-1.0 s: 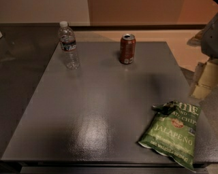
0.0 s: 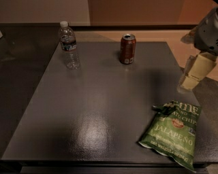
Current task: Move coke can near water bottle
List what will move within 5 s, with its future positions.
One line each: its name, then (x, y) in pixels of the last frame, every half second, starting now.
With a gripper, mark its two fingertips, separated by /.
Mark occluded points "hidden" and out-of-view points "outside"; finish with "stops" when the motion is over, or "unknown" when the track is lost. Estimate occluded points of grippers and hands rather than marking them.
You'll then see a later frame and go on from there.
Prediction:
robot gripper: (182, 90)/(182, 40) (170, 82)/(177, 37) (159, 75)/(172, 35) (149, 68)/(166, 34) (139, 63)/(159, 34) (131, 59)/(151, 34) (124, 57)/(144, 32) (119, 55)/(139, 32) (117, 53)/(135, 33) (119, 49)/(125, 39) (119, 47)/(124, 37)

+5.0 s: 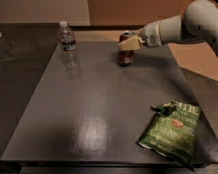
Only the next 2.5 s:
red coke can: (127, 47) (114, 47) (103, 48) (95, 50) (90, 52) (88, 56)
robot gripper: (119, 47)/(124, 37) (107, 47)/(112, 37) (96, 49)/(101, 39) (87, 52)/(93, 40) (82, 54)/(88, 42) (81, 57)/(86, 45)

